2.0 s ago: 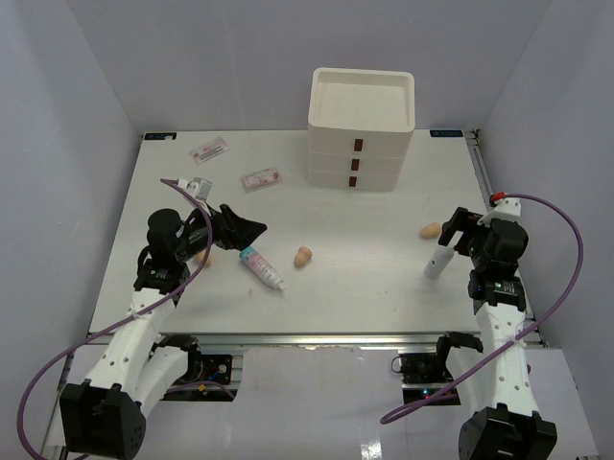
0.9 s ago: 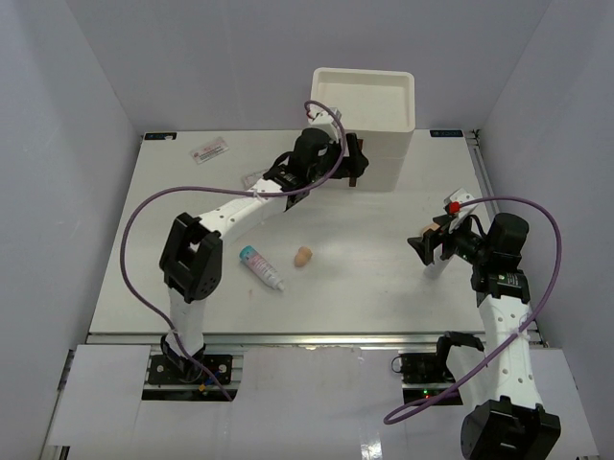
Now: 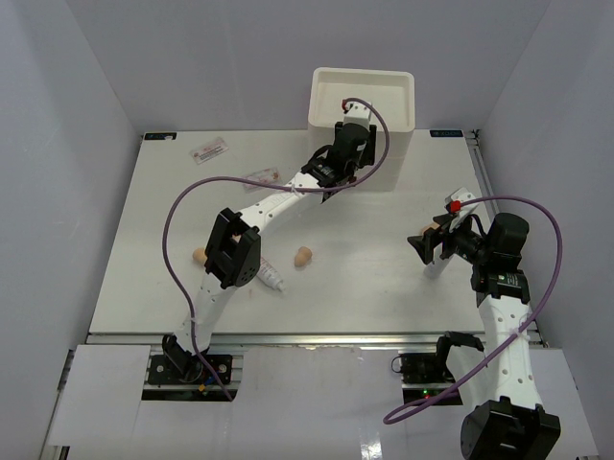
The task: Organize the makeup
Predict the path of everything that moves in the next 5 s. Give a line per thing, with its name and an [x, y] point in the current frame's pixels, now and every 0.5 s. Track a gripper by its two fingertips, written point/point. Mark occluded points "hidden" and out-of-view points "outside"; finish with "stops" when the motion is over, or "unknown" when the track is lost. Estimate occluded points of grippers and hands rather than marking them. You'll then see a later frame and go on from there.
white drawer with brown handle: [360, 133] [360, 133] [359, 141] [356, 165] stops
robot's left gripper: [351, 143]/[370, 145] [356, 144]/[362, 144] [357, 155]/[358, 155] [356, 189]/[357, 189] [340, 188]/[369, 195] [301, 221]/[325, 237] [239, 233]/[266, 249] [237, 237]/[265, 250] stops
robot's right gripper: [408, 237]/[433, 218] [409, 236]/[434, 218] [410, 236]/[435, 218] [407, 241]/[430, 220] [401, 250]/[418, 221] [407, 250]/[419, 217] [402, 287]/[395, 253] [427, 298]/[412, 267] [436, 279]/[419, 251] [445, 278]/[428, 253] [447, 274]/[437, 260]

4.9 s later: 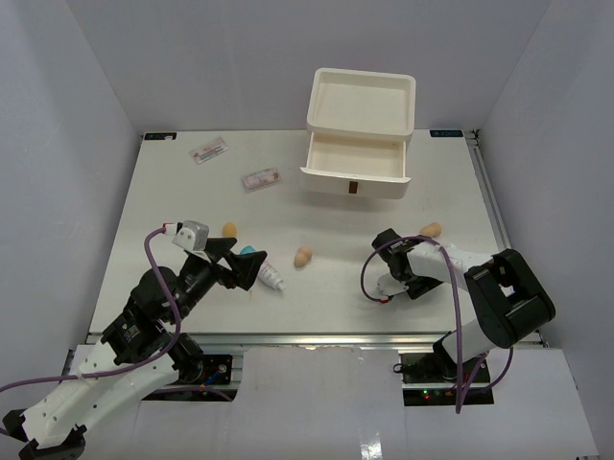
slim white bottle: [439, 261] hidden hidden [372, 162] [360, 168] stops
pink and teal bottle: [262, 268] [262, 268] [262, 268] [262, 268] [262, 268] [262, 268] [261, 268] [260, 267] [262, 263] [305, 188] [342, 144]
robot's left gripper: [238, 238]/[266, 250] [238, 238]/[266, 251] [239, 239]/[267, 252] [239, 239]/[268, 252] [245, 240]/[273, 253] [263, 257]/[290, 259] [248, 282]/[273, 266] [252, 273]/[269, 261] [254, 270]/[268, 261] [293, 195]/[306, 204] [338, 132]/[345, 150]
robot's right gripper: [448, 275]/[436, 258] [435, 272]/[428, 258] [374, 236]/[370, 218] [358, 171]/[361, 155] [353, 160]/[363, 137] [364, 187]/[373, 158] [403, 233]/[423, 213] [405, 230]/[424, 208] stops

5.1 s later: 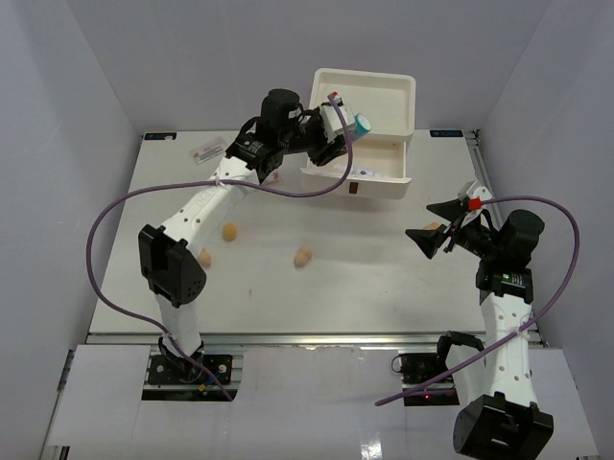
white three-drawer organizer: [360, 130] [360, 130] [360, 130] [360, 130] [360, 130] [360, 129] [362, 121] [368, 116] stops
white drawer with brown handle: [356, 165] [356, 165] [356, 165] [356, 165] [356, 165] [356, 164] [359, 150] [367, 140] [367, 135] [367, 139] [372, 139]
slim white bottle: [359, 172] [359, 172] [359, 172] [359, 172] [359, 172] [359, 171] [362, 158] hidden [369, 142] [370, 146] [375, 144]
pink and teal bottle: [347, 138] [353, 156] [356, 155] [357, 160] [357, 162] [357, 161] [361, 149] [365, 139] [367, 131] [368, 138] [372, 134]
robot's left gripper: [341, 132]/[348, 150] [356, 139]/[363, 164] [358, 131]/[370, 163] [314, 144]/[338, 172] [268, 236]/[293, 250] [257, 235]/[283, 246] stops
robot's right gripper: [406, 229]/[427, 206] [406, 229]/[427, 206] [404, 232]/[424, 208] [397, 257]/[407, 229] [374, 251]/[375, 240] [350, 223]/[351, 216] [354, 198]/[358, 184] [352, 185]/[358, 170] [354, 189]/[360, 171] [379, 195]/[382, 176] [407, 176]/[414, 162]

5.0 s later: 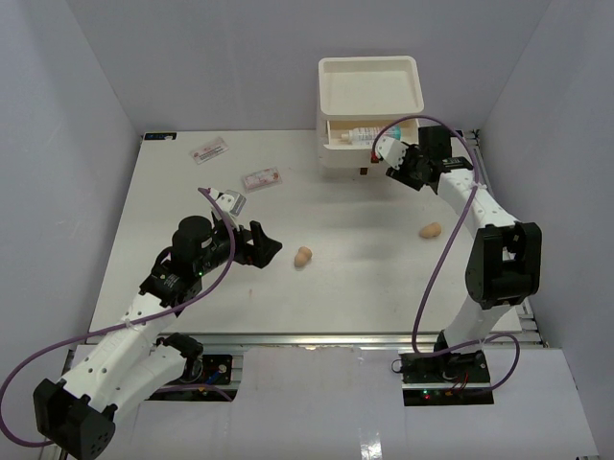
white drawer with brown handle: [372, 139] [373, 137] [371, 133] [369, 123] stops
robot's right gripper: [406, 179]/[413, 164] [394, 174]/[401, 159] [373, 178]/[378, 167] [364, 160]/[369, 150] [370, 143]/[377, 134] [367, 148]/[377, 135] [375, 147]/[389, 133] [362, 178]/[385, 176] [359, 159]/[378, 162] [364, 148]/[375, 149] [360, 151]/[369, 152]

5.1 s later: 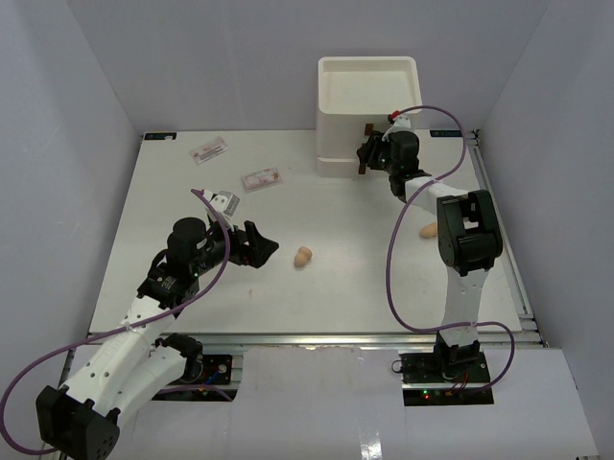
white drawer with brown handle: [366, 141] [366, 139] [366, 142] [368, 158] [369, 166] stops
beige makeup sponge: [431, 231] [431, 231] [431, 231] hidden hidden [431, 231] [431, 231] [431, 231] [430, 225] [430, 218] [419, 184]
robot's right gripper: [358, 151]/[368, 152] [361, 150]/[365, 151] [362, 156]/[363, 156] [368, 180]/[369, 180] [368, 192]/[374, 191] [364, 209]/[384, 198] [413, 230]/[429, 220] [430, 230]/[448, 232] [433, 223]/[442, 226] [432, 222]/[433, 222] [410, 181]/[411, 180]

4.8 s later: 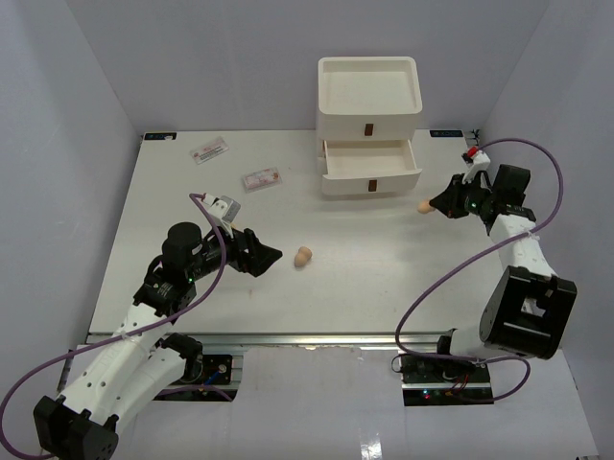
beige makeup sponge: [428, 206] [408, 158] [402, 153] [398, 155] stops
beige makeup sponge: [303, 257] [303, 257] [303, 257] [303, 257] [303, 257] [303, 257] [309, 248] [344, 187] [354, 163] [356, 167] [352, 170]
robot's left gripper: [259, 239]/[281, 252] [259, 239]/[281, 251] [259, 239]/[281, 251] [273, 249]/[290, 259] [296, 263]/[313, 267] [298, 250]/[312, 253] [307, 249]/[308, 249] [350, 174]/[350, 174] [349, 156]/[358, 159] [340, 159]/[358, 164] [274, 182]/[296, 193]
robot's right gripper: [430, 202]/[430, 202] [409, 149]/[410, 149] [396, 151]/[409, 147] [388, 195]/[396, 182] [401, 223]/[409, 210] [405, 222]/[412, 209] [408, 222]/[415, 209] [410, 221]/[417, 209] [410, 223]/[417, 211] [410, 226]/[416, 213] [367, 261]/[369, 244]

